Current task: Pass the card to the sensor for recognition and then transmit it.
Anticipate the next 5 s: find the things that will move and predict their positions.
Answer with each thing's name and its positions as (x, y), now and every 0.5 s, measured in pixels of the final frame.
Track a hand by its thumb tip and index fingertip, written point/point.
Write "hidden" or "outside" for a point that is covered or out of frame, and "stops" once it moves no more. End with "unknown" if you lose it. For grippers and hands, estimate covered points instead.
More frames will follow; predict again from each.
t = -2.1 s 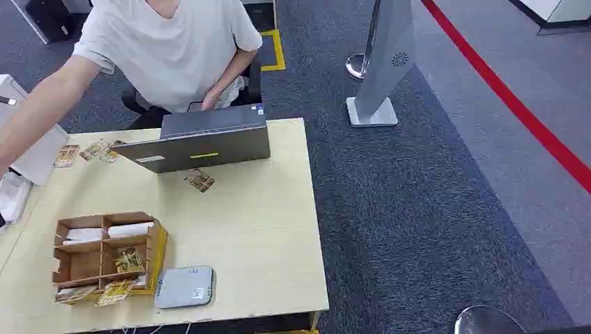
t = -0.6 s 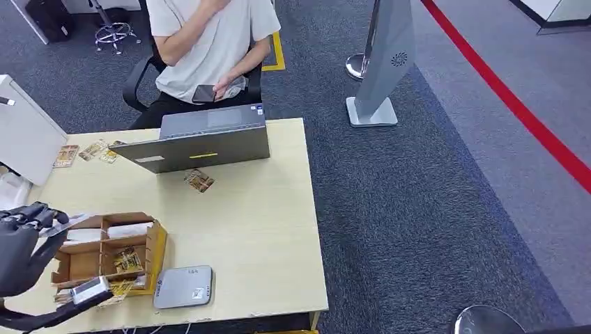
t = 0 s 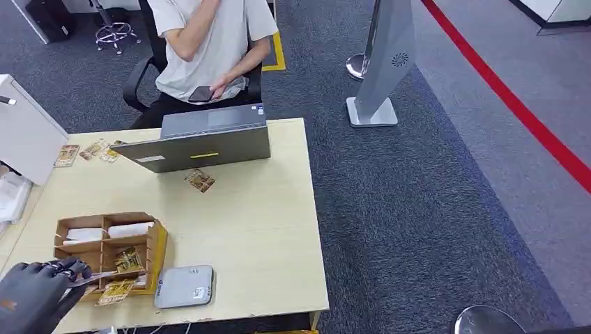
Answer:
white-backed card: (91, 279) (91, 295) (117, 299) (141, 301) (144, 298) (146, 286) (155, 279) (161, 276) (178, 269) (192, 267) (191, 274)
yellow printed card: (76, 294) hidden hidden (76, 294) (76, 294) (77, 289) (80, 287) stops
yellow printed card: (115, 292) (115, 292) (126, 311) (146, 329) (218, 330) (237, 325) stops
robot hand: (83, 285)/(88, 275) (94, 298)/(98, 288) (119, 302)/(123, 293) (142, 305)/(146, 296) (143, 303)/(147, 293) (142, 290)/(146, 281) (148, 283)/(152, 274) (152, 281)/(156, 271) (171, 274)/(176, 263) (184, 272)/(190, 261) (188, 278)/(194, 268)
human hand on the right: (211, 89)/(210, 100) (210, 88)/(209, 99) (209, 94)/(216, 102) (209, 100)/(223, 104) (209, 99)/(223, 104) (209, 99)/(224, 104) (217, 102)/(224, 105) (217, 102)/(220, 107) (213, 99)/(217, 107) stops

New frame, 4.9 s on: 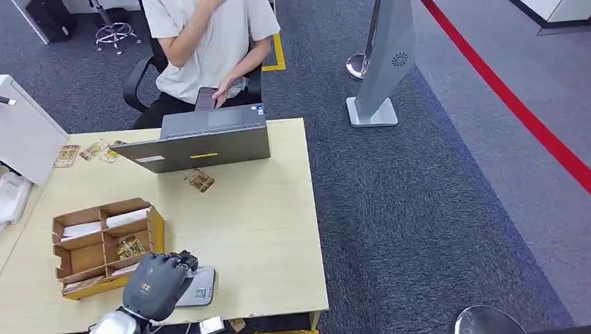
white-backed card: (191, 272) (188, 283) (185, 289) (184, 293) (181, 294) (167, 269) (129, 182) (97, 130) (26, 101) (22, 112) (96, 131)
robot hand: (188, 277)/(194, 267) (187, 286)/(193, 275) (183, 293)/(188, 281) (180, 297)/(185, 286) (176, 299)/(181, 288) (164, 274)/(168, 262) (127, 189)/(132, 175) (87, 140)/(90, 125) (14, 110)/(18, 95) (12, 120)/(15, 105) (21, 140)/(25, 73)
human hand on the left: outside (206, 0)/(227, 0) (212, 0)/(234, 0) (209, 1)/(230, 1) (213, 6)/(233, 9) (210, 0)/(230, 0) (209, 0)/(227, 0) (209, 0)/(229, 0) (104, 90)/(46, 76) (73, 125)/(17, 110) (98, 122)/(84, 123)

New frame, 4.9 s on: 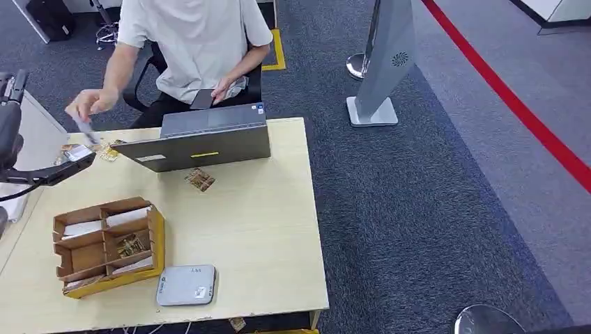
white-backed card: (86, 129) (139, 140) hidden hidden hidden hidden hidden hidden hidden hidden hidden
robot hand: (18, 139)/(22, 72) (32, 145)/(36, 77) (72, 187)/(77, 123) (90, 239)/(91, 180) (71, 297)/(64, 239) (63, 323)/(53, 265) (79, 311)/(64, 256) (92, 301)/(74, 248) (95, 300)/(80, 246) (98, 299)/(86, 245) (99, 299)/(87, 244)
human hand on the left: (89, 117)/(76, 118) (134, 142)/(118, 143) (143, 142)/(124, 145) stops

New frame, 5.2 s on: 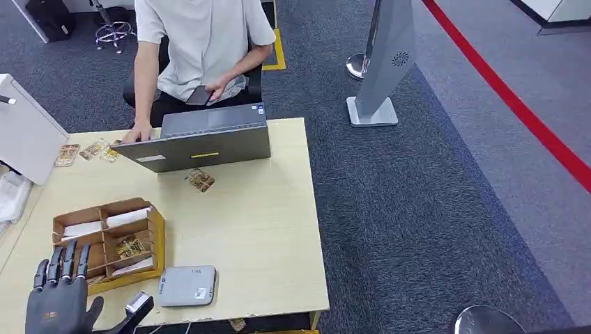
robot hand: (99, 299)/(87, 244) (99, 299)/(87, 244) (99, 299)/(87, 244) (99, 299)/(87, 244) (99, 299)/(87, 244) (55, 303)/(38, 247) (41, 305)/(23, 249) (50, 300)/(30, 244) (58, 297)/(38, 242) (64, 296)/(45, 242) (68, 296)/(49, 242)

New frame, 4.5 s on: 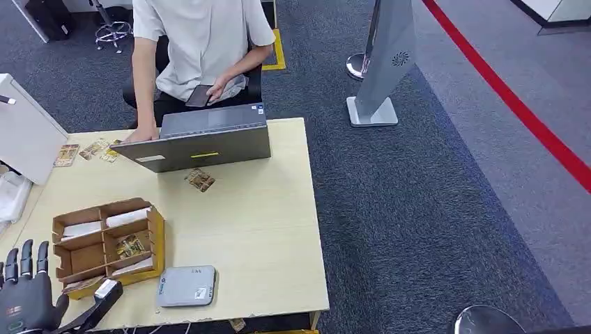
yellow printed card: (83, 284) (83, 284) (83, 284) (84, 282) (84, 281) (86, 276) (82, 263) (64, 224) hidden (6, 118) (4, 111)
yellow cardboard divider box: (109, 248) (109, 248) (109, 248) (109, 247) (109, 246) (110, 244) (110, 238) (112, 221) stops
robot hand: (64, 296)/(45, 242) (68, 296)/(49, 242) (76, 294)/(57, 241) (87, 288)/(71, 238) (96, 283)/(82, 238) (93, 280)/(88, 253) (86, 269)/(87, 256) (53, 214)/(54, 199) (7, 139)/(2, 121) (3, 138)/(1, 119) outside
human hand on the left: (155, 140)/(134, 148) (155, 140)/(134, 148) (155, 140)/(134, 148) (155, 140)/(134, 148) (155, 140)/(134, 148) (155, 140)/(134, 148) (155, 140)/(134, 148) (143, 141)/(120, 147) (87, 137)/(55, 139) (60, 128)/(11, 121) (61, 124)/(4, 114)

